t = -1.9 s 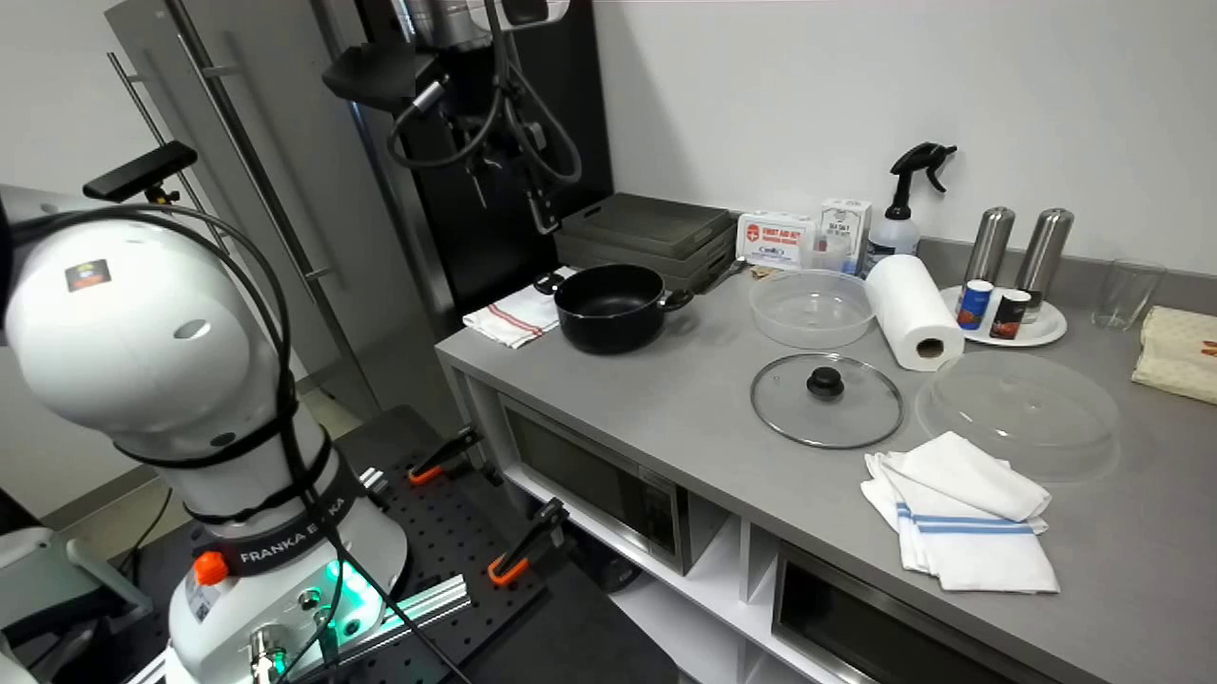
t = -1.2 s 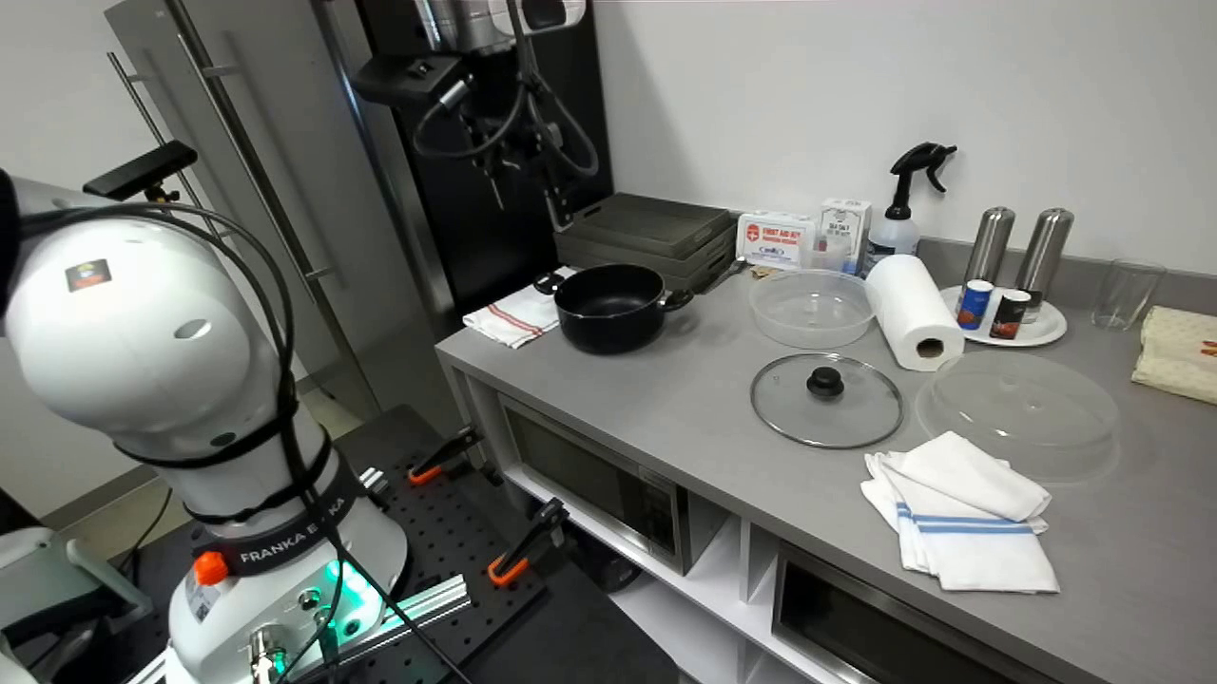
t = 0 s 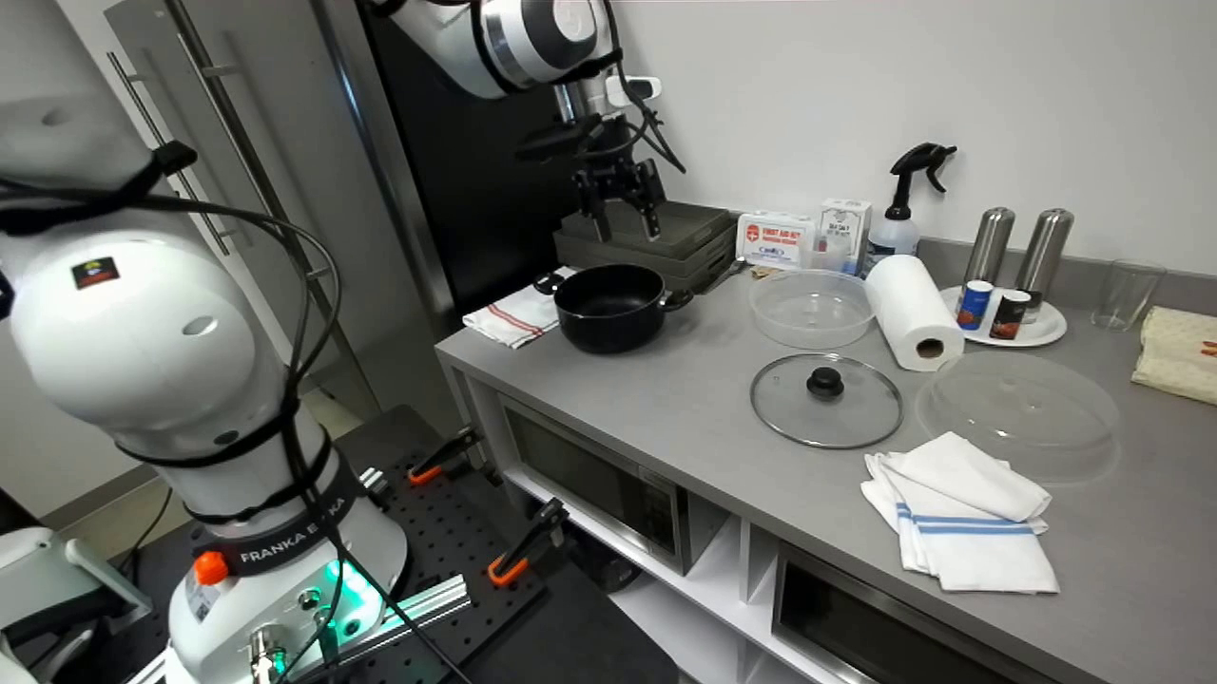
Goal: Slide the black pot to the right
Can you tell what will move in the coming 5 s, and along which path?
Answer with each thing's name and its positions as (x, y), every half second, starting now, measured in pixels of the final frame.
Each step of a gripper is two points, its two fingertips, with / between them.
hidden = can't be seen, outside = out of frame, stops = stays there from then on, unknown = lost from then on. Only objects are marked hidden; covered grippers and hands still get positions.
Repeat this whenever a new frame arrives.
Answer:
gripper: (655, 238)/(612, 240) (699, 236)/(657, 239) (714, 243)/(674, 246) (697, 260)/(659, 260) (663, 262)/(627, 263) (634, 273)/(597, 274) (630, 294)/(593, 294) (624, 306)/(587, 306) (623, 311)/(585, 311) (624, 317)/(586, 316) (628, 320)/(590, 319)

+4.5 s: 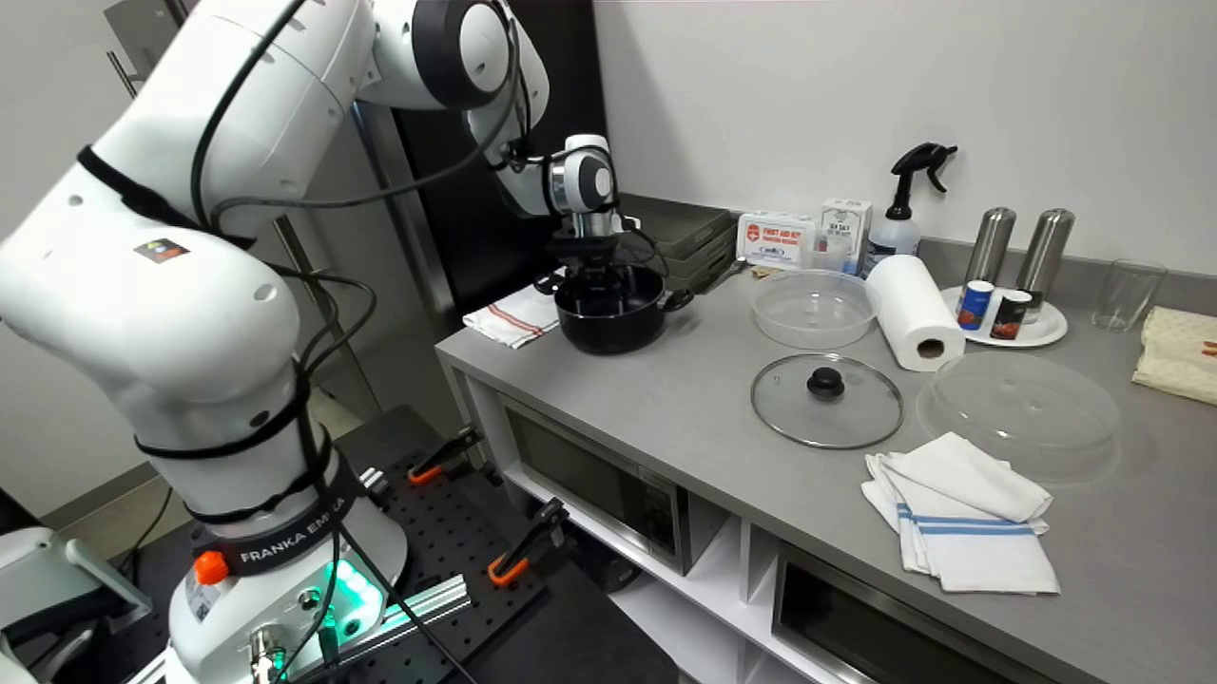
black pot: (610, 308) (613, 312) (618, 315) (631, 324) (646, 332) (663, 339) (675, 348) (683, 352) (685, 355) (688, 361) (690, 365)
gripper: (624, 316)/(586, 316) (627, 320)/(589, 319) (641, 322)/(603, 319) (664, 328)/(625, 324) (687, 337)/(648, 330) (705, 346)/(665, 337) (718, 355)/(676, 344) (720, 362)/(677, 349) (710, 366)/(666, 354) (706, 374)/(662, 360) (706, 379)/(661, 364)

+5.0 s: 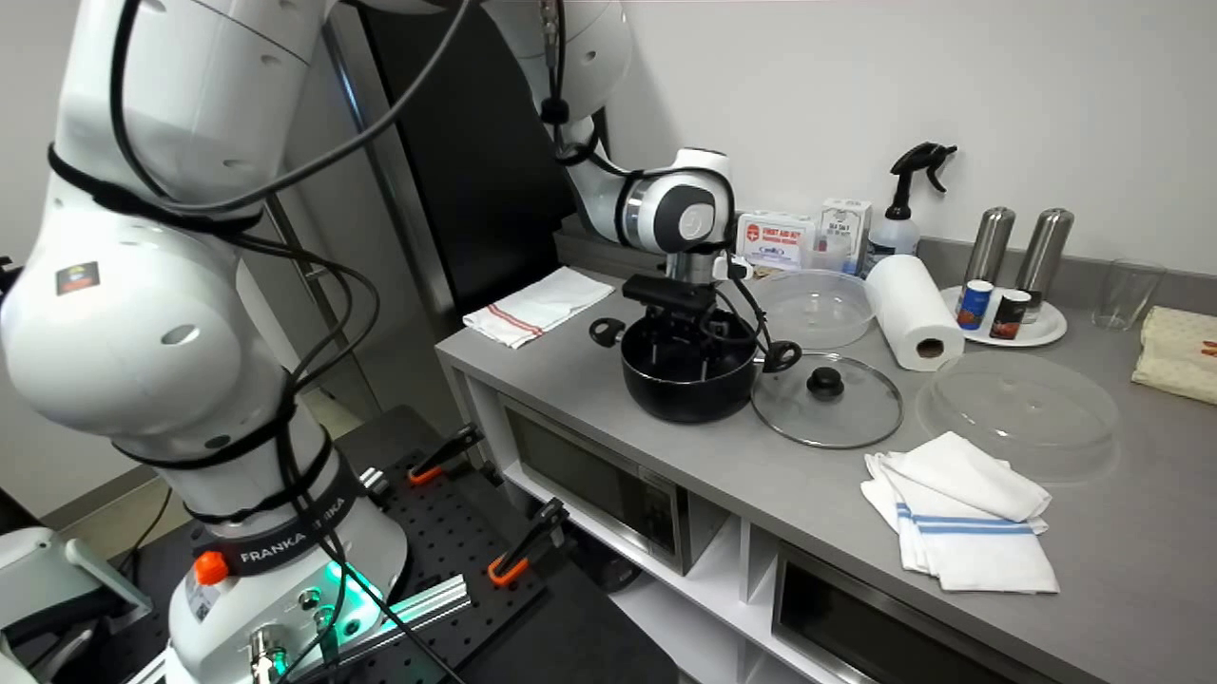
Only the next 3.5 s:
gripper: (706, 379)/(661, 364) (703, 388)/(658, 371) (699, 400)/(654, 383) (700, 400)/(655, 382) (696, 388)/(652, 371) (687, 357)/(642, 345) (691, 323)/(644, 314) (679, 310)/(630, 302)

